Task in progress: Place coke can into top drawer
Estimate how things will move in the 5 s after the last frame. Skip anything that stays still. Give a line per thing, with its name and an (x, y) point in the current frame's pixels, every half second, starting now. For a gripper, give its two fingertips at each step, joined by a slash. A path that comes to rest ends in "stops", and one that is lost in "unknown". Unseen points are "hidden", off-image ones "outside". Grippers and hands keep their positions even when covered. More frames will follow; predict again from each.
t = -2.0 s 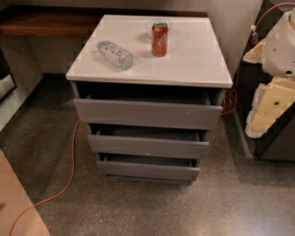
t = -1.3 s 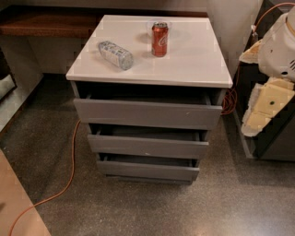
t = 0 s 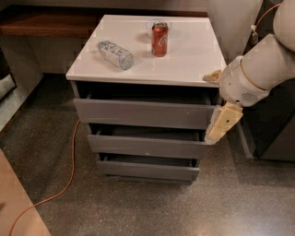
robot gripper: (203, 79)/(209, 142) (196, 82)/(201, 143) (188, 85)/(194, 143) (177, 89)/(187, 142) (169, 93)/(181, 143) (162, 94)/(173, 142) (159, 93)/(166, 138) (158, 92)/(165, 135) (158, 92)/(164, 134) (157, 98)/(161, 132) (156, 104)/(157, 125)

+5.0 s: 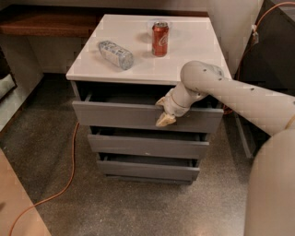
gray drawer: (148, 112) (147, 118) (146, 123) (146, 125) (145, 127) stops
robot gripper: (156, 104)/(157, 125) (157, 114)/(158, 125) (159, 124)/(161, 135) (163, 129)/(164, 141) (164, 133)/(165, 144) (163, 125)/(168, 145) (161, 101)/(178, 149) (157, 112)/(164, 131) (157, 120)/(159, 127) (156, 126)/(157, 128) (153, 131)/(155, 134)

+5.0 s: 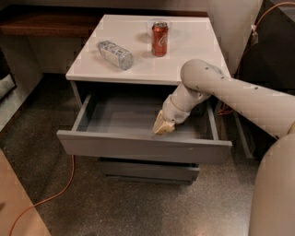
gray drawer: (145, 128) (145, 129) (145, 132) (144, 135) (144, 138) stops
robot gripper: (153, 131)/(155, 134) (152, 135)/(154, 138) (151, 141)/(153, 143) (151, 146)/(153, 148) (152, 151)/(154, 154) (153, 149)/(155, 152) (154, 138)/(156, 141) (154, 116)/(157, 129) (155, 94)/(158, 117) (161, 70)/(162, 108) (166, 62)/(163, 107)

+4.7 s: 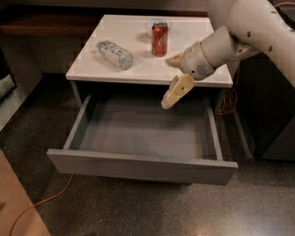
robot gripper: (166, 61)/(164, 107) (166, 62)/(162, 107) (170, 57)/(162, 99) (178, 50)/(162, 87) (185, 43)/(163, 75) (181, 39)/(160, 68) (176, 36)/(158, 62) (172, 33)/(155, 56) (169, 32)/(152, 53) (165, 31)/(146, 53) (159, 32)/(148, 47)

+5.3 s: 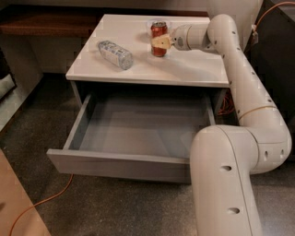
red coke can: (159, 39) (160, 38) (159, 42) (154, 49) (148, 57) (145, 62) (145, 66) (140, 80) (140, 94) (141, 107) (136, 113)
robot gripper: (155, 34)/(152, 42) (157, 33)/(153, 42) (156, 36)/(151, 46) (151, 43)/(146, 54) (145, 51)/(140, 63) (142, 56)/(137, 69) (142, 60)/(137, 72) (137, 74)/(133, 86) (137, 88)/(134, 100) (137, 101)/(134, 115) (133, 107)/(130, 120)

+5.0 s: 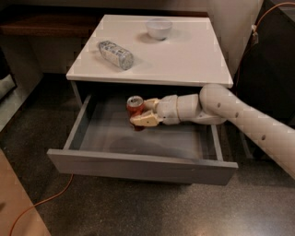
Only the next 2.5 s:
red coke can: (136, 113) (132, 116) (126, 120) (122, 122) (122, 124) (122, 125)
robot gripper: (133, 107)/(130, 120) (129, 110)/(126, 123) (123, 114)/(120, 126) (119, 115)/(117, 128) (121, 112)/(116, 134) (123, 108)/(116, 140)

